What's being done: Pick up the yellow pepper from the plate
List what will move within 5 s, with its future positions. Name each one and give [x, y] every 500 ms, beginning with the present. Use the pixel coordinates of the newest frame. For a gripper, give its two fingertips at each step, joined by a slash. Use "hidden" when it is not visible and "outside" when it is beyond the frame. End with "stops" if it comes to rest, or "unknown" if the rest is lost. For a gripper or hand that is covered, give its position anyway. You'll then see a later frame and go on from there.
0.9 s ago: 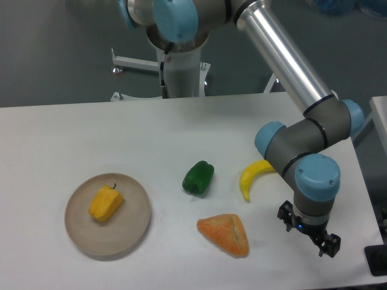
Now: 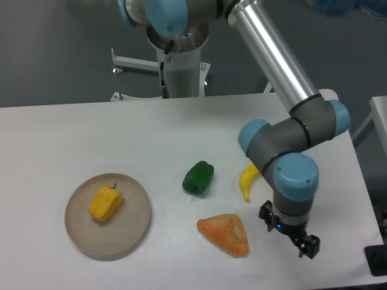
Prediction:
yellow bell pepper: [106, 204] [106, 204] [106, 204] [106, 204] [106, 204] [105, 204] [104, 204] [102, 204] [106, 205] [139, 206] [204, 209]
gripper: [301, 254]/[272, 230] [264, 235]/[237, 212] [213, 202]/[183, 183] [166, 189]/[132, 178] [127, 197]/[96, 185] [121, 200]/[91, 186] [120, 200]/[93, 185] [112, 199]/[98, 190] [112, 199]/[100, 192] [145, 200]/[132, 192] [223, 204]/[210, 196]

